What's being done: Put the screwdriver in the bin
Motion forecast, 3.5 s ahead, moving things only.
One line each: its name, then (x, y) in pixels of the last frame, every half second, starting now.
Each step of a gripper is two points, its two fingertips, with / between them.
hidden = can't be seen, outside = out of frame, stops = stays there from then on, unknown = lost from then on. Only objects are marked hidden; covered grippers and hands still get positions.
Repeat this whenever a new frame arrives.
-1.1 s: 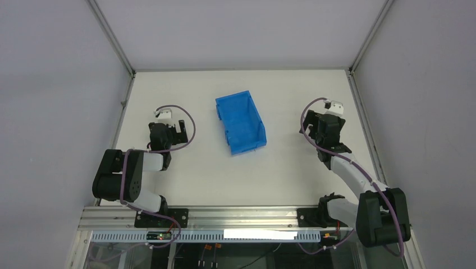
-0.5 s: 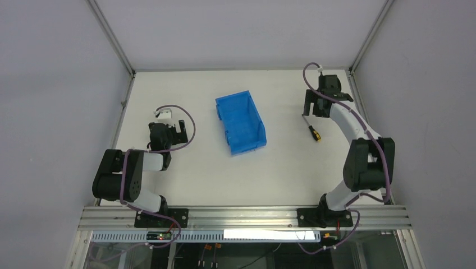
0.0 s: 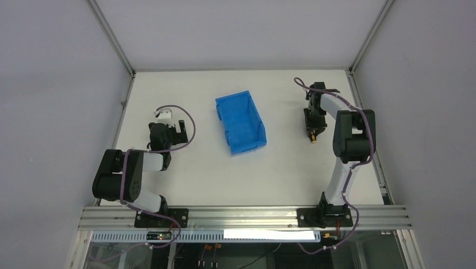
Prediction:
black and yellow screwdriver: (311, 129) (311, 122) (291, 91) (237, 104) (239, 129) (240, 133) stops
right gripper: (309, 135)/(316, 134) (309, 129)/(316, 127) (289, 100)/(297, 99) (238, 112)/(245, 110) (239, 134)/(245, 132) (237, 132)/(248, 128) (256, 123)/(273, 121) (287, 125)/(305, 127)

